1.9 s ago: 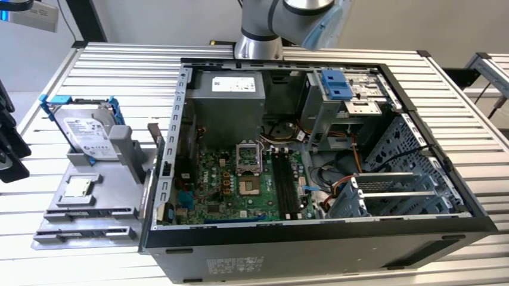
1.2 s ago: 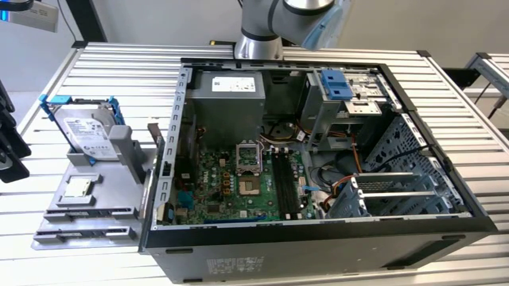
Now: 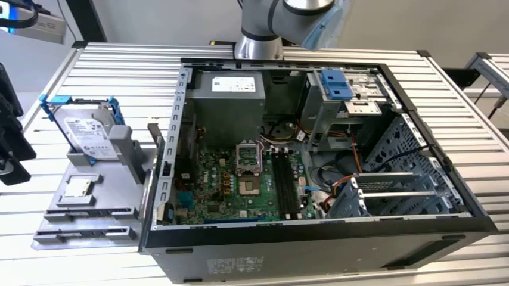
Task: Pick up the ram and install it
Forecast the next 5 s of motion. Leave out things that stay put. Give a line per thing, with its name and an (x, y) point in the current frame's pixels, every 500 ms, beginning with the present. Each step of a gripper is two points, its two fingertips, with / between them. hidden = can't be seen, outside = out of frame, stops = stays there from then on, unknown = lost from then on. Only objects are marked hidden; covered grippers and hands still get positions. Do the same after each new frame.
gripper: (21, 139)/(3, 198) (27, 135)/(8, 194) (32, 130)/(14, 190) (37, 135)/(20, 194) (40, 138)/(22, 197) (41, 139)/(23, 198) (41, 139)/(23, 198) (44, 143)/(27, 201) (47, 146)/(30, 204) (48, 148)/(33, 206) (50, 150)/(34, 207)

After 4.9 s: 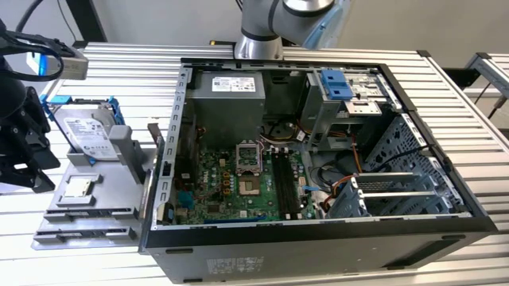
gripper: (50, 149)/(34, 207) (50, 150)/(35, 207) (51, 151)/(36, 208) (55, 154)/(38, 211) (61, 157)/(39, 214) (66, 160)/(39, 217) (69, 164)/(43, 221) (72, 169)/(46, 224) (72, 175)/(46, 232) (71, 180)/(47, 237) (73, 184)/(52, 240)

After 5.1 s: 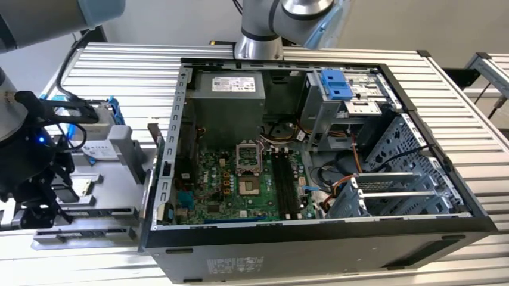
gripper: (73, 184)/(53, 241) (77, 188)/(55, 244) (80, 191)/(57, 246) (82, 194)/(59, 249) (84, 200)/(62, 255) (85, 205)/(64, 260) (86, 205)/(64, 260) (88, 206)/(68, 261) (91, 205)/(71, 258) (86, 230)/(84, 235) (86, 233)/(86, 233)

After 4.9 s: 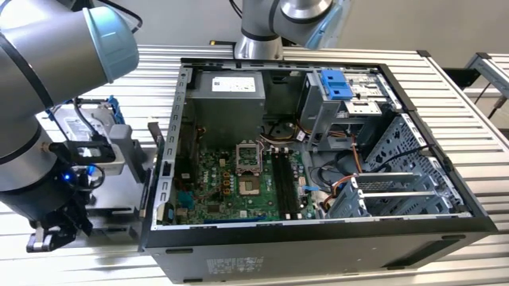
RAM stick: (84, 233) (85, 231) (82, 228) (76, 221) (66, 212) (57, 203) (49, 195) (38, 185) (26, 174) (15, 163) (15, 159)
gripper: (86, 233)/(86, 233) (86, 233)/(86, 233) (81, 229)/(81, 229) (70, 221)/(70, 221) (61, 213)/(61, 213) (50, 205)/(50, 205) (39, 197)/(39, 197) (28, 188)/(28, 188) (14, 177)/(14, 177) outside outside

